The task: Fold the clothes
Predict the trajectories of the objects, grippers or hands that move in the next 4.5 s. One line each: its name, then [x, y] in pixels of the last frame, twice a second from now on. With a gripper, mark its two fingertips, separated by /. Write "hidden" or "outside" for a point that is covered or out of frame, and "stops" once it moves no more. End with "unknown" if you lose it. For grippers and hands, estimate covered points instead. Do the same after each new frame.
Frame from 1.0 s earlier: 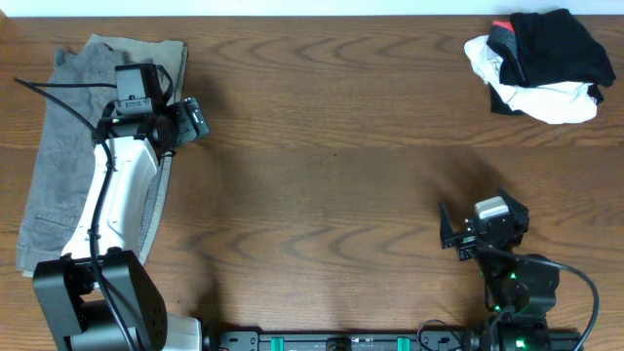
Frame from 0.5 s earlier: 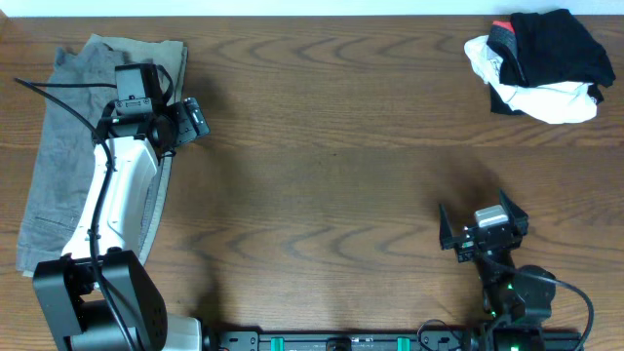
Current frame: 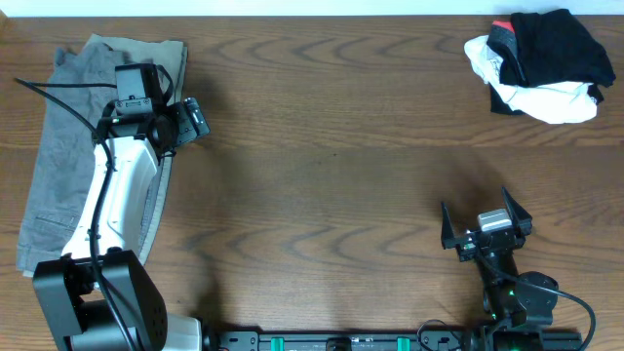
robot's left gripper: [153, 137]/[197, 120] [153, 137]/[197, 120] [148, 122]/[199, 109] [174, 186]/[223, 183] [179, 202]/[227, 200] [173, 198]/[223, 197] stops

